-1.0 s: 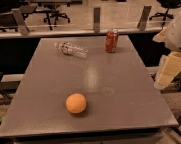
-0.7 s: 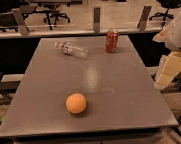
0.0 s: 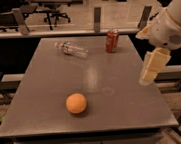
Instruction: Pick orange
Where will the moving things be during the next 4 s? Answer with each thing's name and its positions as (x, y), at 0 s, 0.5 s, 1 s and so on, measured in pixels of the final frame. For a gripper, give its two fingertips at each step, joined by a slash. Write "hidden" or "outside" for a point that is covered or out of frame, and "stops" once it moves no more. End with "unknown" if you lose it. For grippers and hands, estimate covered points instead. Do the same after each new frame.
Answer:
orange: (76, 104) (76, 104) (76, 104) (76, 104) (76, 104) (76, 104) (76, 103) (76, 99) (78, 91)
robot gripper: (136, 37)/(143, 84) (113, 42)/(125, 91) (91, 55)/(110, 108) (75, 68)/(99, 121) (71, 73)/(94, 121) (68, 77)/(90, 122) (68, 86)/(84, 117) (69, 91)/(79, 109) (71, 82)/(80, 100)

